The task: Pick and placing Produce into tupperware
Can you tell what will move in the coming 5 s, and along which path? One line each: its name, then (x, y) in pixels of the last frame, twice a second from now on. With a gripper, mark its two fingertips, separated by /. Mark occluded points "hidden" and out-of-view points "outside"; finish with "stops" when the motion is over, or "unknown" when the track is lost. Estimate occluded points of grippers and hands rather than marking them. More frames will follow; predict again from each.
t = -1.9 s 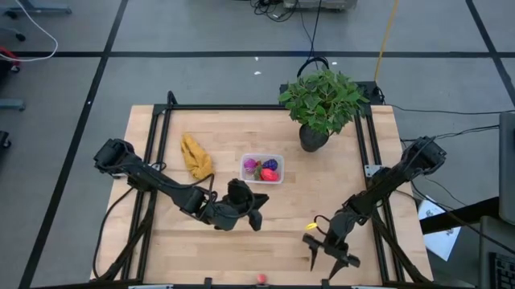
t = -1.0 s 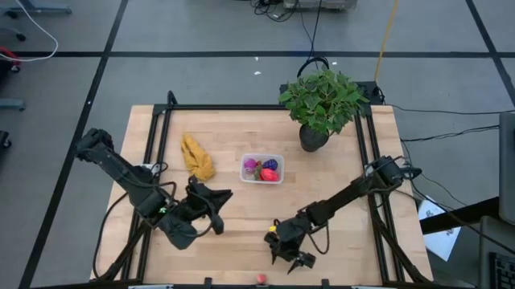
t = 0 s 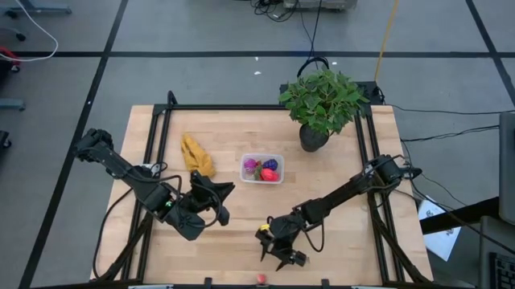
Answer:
robot's right gripper: (276, 271)/(262, 261) (262, 273)/(249, 263) (271, 275)/(257, 266) (273, 280)/(258, 273) (270, 278)/(255, 271) (268, 279)/(254, 272) (266, 276)/(252, 269) (266, 277)/(252, 269) (268, 280)/(253, 273) stops

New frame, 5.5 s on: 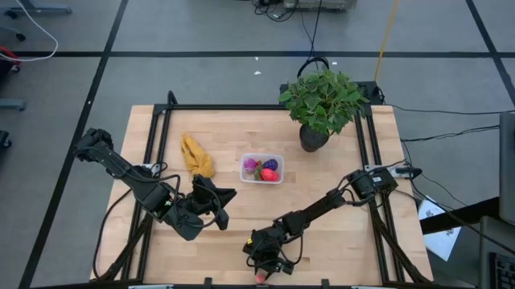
small pink toy fruit: (260, 279) (258, 277) (253, 271) (249, 262) (244, 248) (241, 232) (239, 218) (238, 212) (245, 188) (254, 164) (256, 160)
robot's left gripper: (236, 190)/(237, 192) (236, 190)/(237, 192) (236, 190)/(237, 192) (236, 190)/(237, 192) (236, 190)/(237, 192) (236, 196)/(238, 199) (232, 192)/(233, 194) (216, 173)/(218, 175) (212, 170)/(213, 172) (208, 168)/(210, 171) (204, 167)/(206, 170)
robot's right gripper: (264, 280)/(256, 275) (262, 278)/(256, 275) (257, 272)/(252, 269) (251, 262)/(247, 259) (247, 247)/(243, 243) (245, 240)/(241, 236) (242, 220)/(239, 216) (240, 215)/(238, 211) (242, 196)/(240, 192) (256, 164)/(255, 159) (258, 157)/(258, 152)

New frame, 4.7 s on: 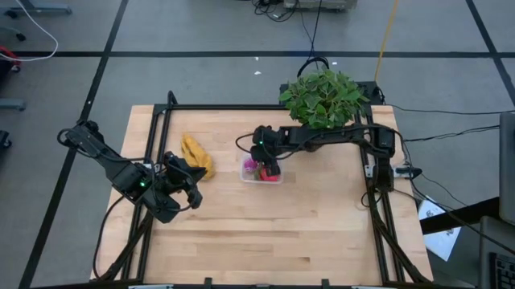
robot's left gripper: (207, 169)/(208, 171) (204, 167)/(206, 170) (204, 167)/(206, 170) (204, 167)/(206, 169) (204, 167)/(206, 169) (204, 168)/(206, 170) (214, 181)/(216, 183) (209, 189)/(209, 189) (184, 166)/(184, 166) (209, 191)/(209, 191) (214, 167)/(214, 167)
robot's right gripper: (258, 160)/(257, 155) (260, 155)/(259, 151) (263, 157)/(262, 152) (263, 155)/(263, 150) (262, 147)/(261, 142) (272, 178)/(270, 172) (290, 221)/(289, 218) (297, 212)/(297, 212) (303, 181)/(303, 181) (316, 188)/(316, 188) (311, 178)/(311, 178)

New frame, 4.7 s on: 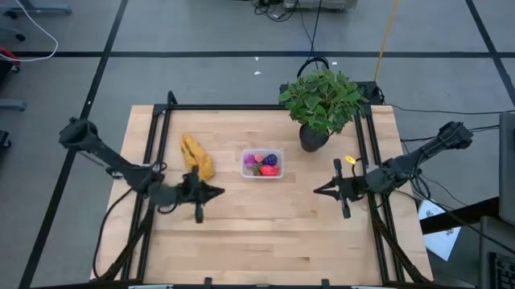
robot's left gripper: (224, 192)/(224, 192) (200, 163)/(200, 163) (203, 167)/(203, 167) (199, 160)/(199, 160) (198, 164)/(198, 164) (199, 166)/(199, 166) (200, 167)/(200, 168) (200, 163)/(200, 163) stops
robot's right gripper: (314, 191)/(314, 191) (314, 174)/(314, 174) (312, 166)/(312, 166) (323, 160)/(323, 160) (332, 163)/(332, 163) (326, 167)/(326, 167) stops

